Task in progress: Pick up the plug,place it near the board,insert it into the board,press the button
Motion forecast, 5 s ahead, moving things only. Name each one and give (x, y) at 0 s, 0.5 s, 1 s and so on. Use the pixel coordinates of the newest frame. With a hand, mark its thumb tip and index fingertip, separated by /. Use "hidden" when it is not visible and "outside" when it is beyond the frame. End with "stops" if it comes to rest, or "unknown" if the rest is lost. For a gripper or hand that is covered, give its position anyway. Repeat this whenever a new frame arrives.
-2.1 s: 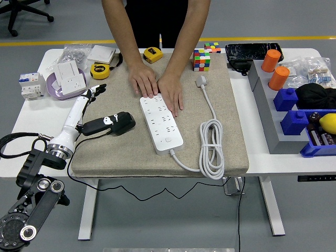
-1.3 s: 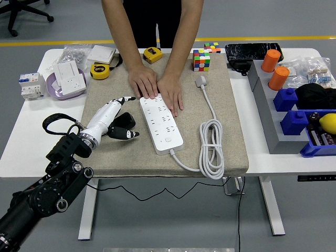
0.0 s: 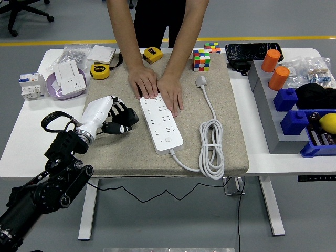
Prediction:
black power adapter plug: (126, 119) (141, 114) (150, 119) (143, 119) (142, 120) stops
white and black robot hand: (131, 128)/(127, 109) (145, 124)/(141, 104) (154, 129)/(150, 110) (149, 129)/(144, 109) (149, 130)/(142, 110) (149, 130)/(143, 110) (148, 131)/(142, 111) (151, 131)/(144, 111) (157, 124)/(149, 104) (149, 101)/(144, 92) (141, 116)/(137, 106)

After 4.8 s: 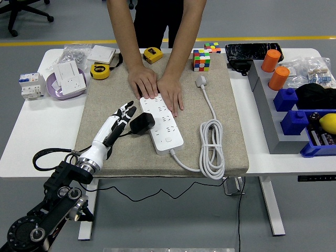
white and black robot hand: (135, 108)/(133, 102) (150, 128)/(143, 113) (160, 137)/(151, 117) (172, 140)/(162, 117) (181, 143)/(173, 119) (186, 145)/(178, 121) (194, 142)/(186, 118) (193, 148)/(186, 127) (166, 155)/(175, 136) (161, 156)/(171, 137) (159, 159)/(170, 140)

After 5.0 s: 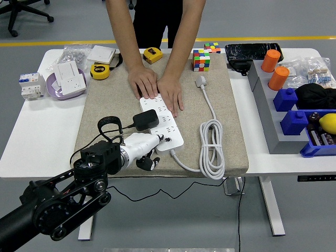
white and black robot hand: (159, 159)/(170, 140) (170, 146)/(180, 127) (182, 146)/(179, 116) (176, 139)/(165, 107) (166, 143)/(165, 125) (158, 148)/(167, 139) (158, 149)/(168, 134) (158, 154)/(169, 138) (158, 154)/(169, 139) (163, 143)/(172, 129) (184, 108)/(188, 93)

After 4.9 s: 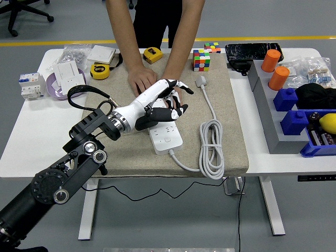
white and black robot hand: (187, 106)/(193, 93) (173, 115)/(171, 92) (160, 124)/(152, 94) (153, 131)/(150, 104) (152, 129)/(146, 110) (153, 128)/(145, 110) (155, 126)/(147, 109) (156, 126)/(147, 109) (157, 127)/(147, 111) stops
human hand on the left: (157, 81)/(156, 95) (157, 81)/(156, 95) (157, 81)/(156, 95) (157, 81)/(156, 95) (157, 81)/(156, 95) (157, 81)/(156, 95) (157, 81)/(156, 95) (157, 81)/(156, 96) (155, 84)/(152, 97) (154, 86)/(149, 99) (154, 86)/(149, 99)
human hand on the right: (160, 93)/(170, 112) (160, 93)/(170, 112) (160, 93)/(170, 112) (160, 93)/(170, 112) (160, 93)/(170, 112) (160, 93)/(170, 112) (160, 93)/(170, 112) (159, 92)/(167, 111) (155, 92)/(165, 111) stops

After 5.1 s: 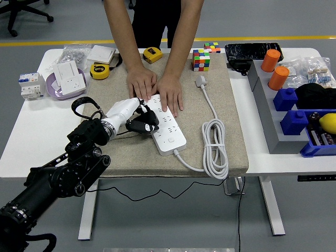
black power adapter plug: (146, 121) (146, 120) (145, 120) (148, 117) (132, 106) (118, 119) (117, 127) stops
white and black robot hand: (158, 128)/(150, 110) (157, 127)/(149, 109) (156, 126)/(148, 109) (159, 122)/(149, 107) (143, 107)/(132, 96) (129, 122)/(118, 108) (128, 130)/(119, 114) (126, 85)/(111, 67) (39, 73)/(61, 75) (46, 87)/(56, 91) (59, 96)/(61, 92)
human hand on the left: (154, 86)/(149, 99) (154, 86)/(149, 99) (154, 86)/(149, 99) (155, 85)/(150, 98) (155, 83)/(151, 97) (155, 82)/(152, 96) (153, 23)/(154, 29) outside outside outside outside
human hand on the right: (153, 93)/(164, 111) (153, 93)/(164, 111) (152, 93)/(164, 111) (153, 92)/(165, 110) (153, 90)/(166, 110) (154, 91)/(169, 106) (185, 8)/(187, 16) outside outside outside outside

